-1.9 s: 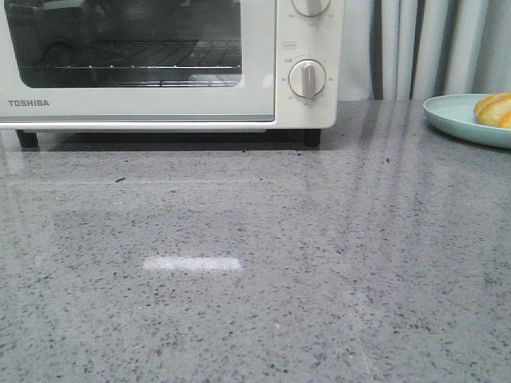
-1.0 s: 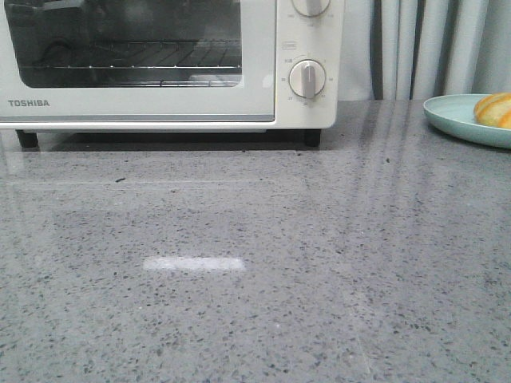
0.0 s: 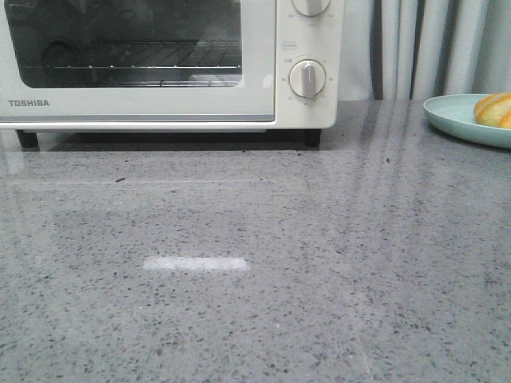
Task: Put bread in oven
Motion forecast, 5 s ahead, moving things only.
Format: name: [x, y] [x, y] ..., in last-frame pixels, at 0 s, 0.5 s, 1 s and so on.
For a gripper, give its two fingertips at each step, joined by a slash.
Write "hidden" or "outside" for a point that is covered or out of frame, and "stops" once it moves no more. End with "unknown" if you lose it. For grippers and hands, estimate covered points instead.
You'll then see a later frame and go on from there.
white oven door with glass window: [136, 53] [136, 53] [136, 53] [136, 53] [136, 53] [136, 53] [134, 53] [137, 68] [134, 140] [133, 152] [132, 160]
left gripper: outside outside outside outside outside outside outside [94, 68]/[83, 38] [61, 188]/[70, 164] [45, 127]/[53, 108] outside

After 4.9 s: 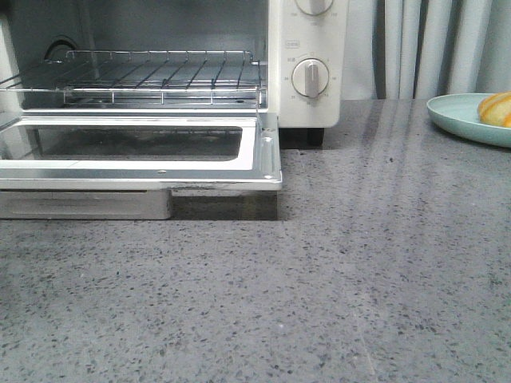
golden croissant bread: [505, 110] [505, 110] [505, 110] [505, 110] hidden hidden [124, 26] [132, 24] [142, 22] [152, 40] [157, 51]
right gripper: outside outside [505, 16]/[509, 10] [480, 59]/[487, 45] outside outside [141, 22]/[164, 8] [149, 22]/[172, 8] [160, 23]/[182, 8] [148, 49]/[196, 27] outside

